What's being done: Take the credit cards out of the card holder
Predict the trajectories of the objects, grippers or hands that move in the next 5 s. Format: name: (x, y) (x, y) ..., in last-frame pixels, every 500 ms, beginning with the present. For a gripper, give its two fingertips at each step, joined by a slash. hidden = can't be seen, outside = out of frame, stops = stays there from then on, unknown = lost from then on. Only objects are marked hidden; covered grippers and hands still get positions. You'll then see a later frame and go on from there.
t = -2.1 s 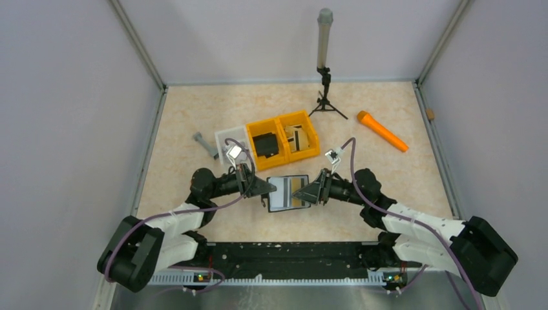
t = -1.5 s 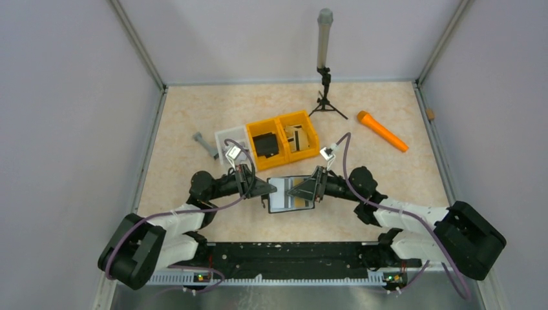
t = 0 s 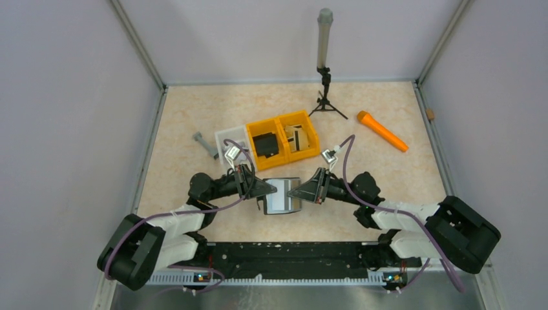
black card holder: (282, 195) (282, 196) (283, 196) (281, 195) (280, 195) (280, 194) (279, 193) (263, 182) (226, 166) hidden hidden
grey card with black stripe: (280, 194) (282, 195) (286, 195) (288, 194) (288, 194) (288, 194) (289, 193) (290, 183) (264, 157) (239, 152) hidden
robot's left gripper: (276, 187)/(276, 187) (276, 187)/(276, 187) (276, 187)/(276, 187) (276, 186)/(276, 186) (277, 186)/(277, 186) (277, 186)/(277, 186) (272, 184)/(272, 184) (263, 174)/(263, 174) (217, 157)/(217, 157) (182, 159)/(182, 159) (181, 163)/(181, 163)
robot's right gripper: (288, 192)/(288, 192) (289, 192)/(289, 192) (291, 193)/(291, 193) (296, 192)/(296, 192) (294, 194)/(294, 194) (293, 193)/(293, 193) (296, 191)/(296, 191) (298, 182)/(298, 182) (267, 158)/(267, 158) (238, 151)/(238, 151) (234, 148)/(234, 148)

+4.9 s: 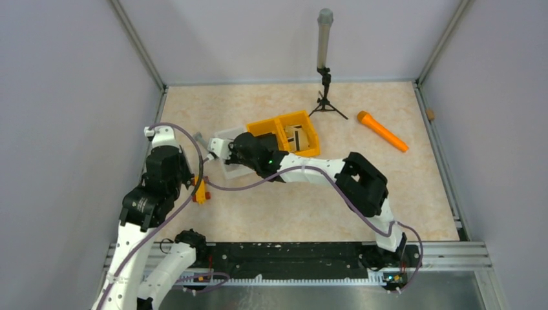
black card holder: hidden hidden hidden (252, 180) (258, 178) (265, 177) (270, 176) (273, 176) (281, 175) (286, 177) (292, 181)
gold card with black stripe: hidden hidden hidden (262, 177) (270, 176) (278, 175) (285, 174) hidden (297, 174) (298, 177) (301, 181)
robot's left gripper: (181, 163)/(181, 163) (182, 163)/(182, 163) (188, 163)/(188, 163) (247, 172)/(247, 172) (261, 169)/(261, 169) (261, 163)/(261, 163) (265, 166)/(265, 166) (266, 165)/(266, 165) (268, 165)/(268, 165) (269, 168)/(269, 168) (263, 169)/(271, 172)
robot's right gripper: (233, 147)/(233, 147) (234, 151)/(234, 145) (239, 149)/(245, 136) (279, 167)/(294, 155) (285, 187)/(295, 181) (287, 181)/(291, 177) (289, 174)/(290, 172) (288, 172)/(282, 172) (302, 172)/(295, 169) (298, 172)/(297, 172) (299, 178)/(300, 178)

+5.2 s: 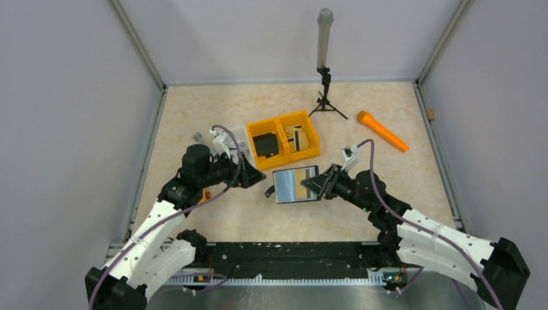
robot's left gripper: (251, 173)/(265, 175) (280, 185)/(283, 186) (289, 185)/(292, 186) (292, 184)/(294, 185) (296, 184)/(296, 184) (293, 181)/(293, 181) (292, 182)/(293, 182) (289, 185)/(291, 185) (293, 184)/(294, 184) stops

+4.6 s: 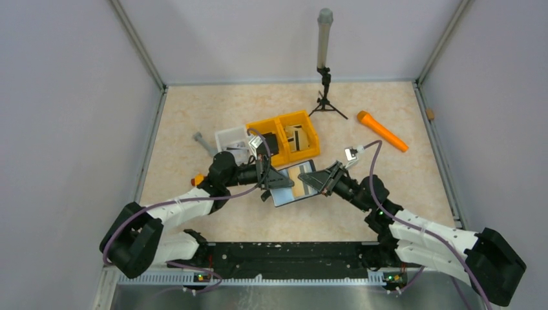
black card holder: (293, 182) (296, 182) (295, 184) (295, 185) (295, 186) (296, 185) (295, 185) (299, 184) (314, 178) (354, 157) (372, 156)
gold card with black stripe: (299, 182) (298, 182) (296, 184) (294, 185) (293, 186) (290, 186) (290, 186) (287, 184) (275, 176) (277, 160) hidden
robot's left gripper: (294, 183)/(294, 183) (292, 183)/(292, 183) (290, 185)/(290, 185) (288, 185)/(288, 185) (287, 186)/(287, 186) (284, 186)/(284, 186) (286, 185)/(286, 184) (284, 184)/(284, 184) (272, 177)/(272, 177) (277, 161)/(277, 161) (304, 128)/(304, 128)
robot's right gripper: (299, 176)/(299, 176) (301, 176)/(302, 177) (301, 177)/(302, 178) (301, 178)/(302, 178) (302, 178)/(302, 179) (303, 178)/(304, 178) (301, 177)/(302, 178) (306, 177)/(306, 177) (319, 173)/(320, 174) (358, 151)/(360, 151) (375, 152)/(377, 152)

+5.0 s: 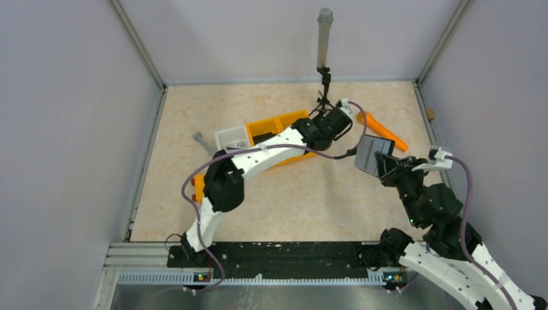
black card holder: (373, 156) (369, 159) (365, 162) (361, 164) (336, 172) (310, 179) (297, 183) (292, 182) (289, 183) stops
robot's left gripper: (304, 128)/(304, 128) (299, 128)/(299, 128) (297, 127)/(300, 136) (287, 125)/(307, 137) (280, 167)/(292, 175) (279, 172)/(286, 182) (284, 178)/(285, 180) (281, 178)/(281, 178) (284, 180)/(284, 180) (281, 182)/(281, 182) (280, 183)/(280, 183)
robot's right gripper: (378, 152)/(380, 152) (406, 154)/(408, 155) (406, 154)/(408, 155) (369, 160)/(371, 160) (328, 172)/(328, 172) (311, 175)/(311, 175) (308, 176)/(308, 176) (312, 175)/(314, 174) (311, 177)/(318, 175) (309, 182)/(316, 179) (310, 184)/(311, 182)

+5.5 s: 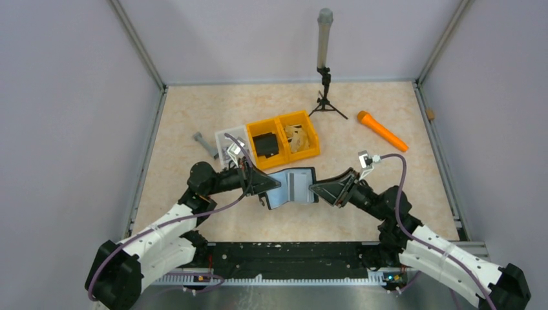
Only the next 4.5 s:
black card holder: (290, 188) (290, 188) (289, 188) (289, 187) (289, 187) (293, 188) (300, 187) stops
robot's left gripper: (280, 182)/(280, 182) (281, 182)/(281, 182) (283, 182)/(283, 182) (285, 182)/(285, 182) (287, 183)/(287, 183) (288, 186)/(288, 186) (286, 181)/(291, 187) (293, 185)/(302, 190) (295, 183)/(304, 187) (298, 184)/(306, 187)

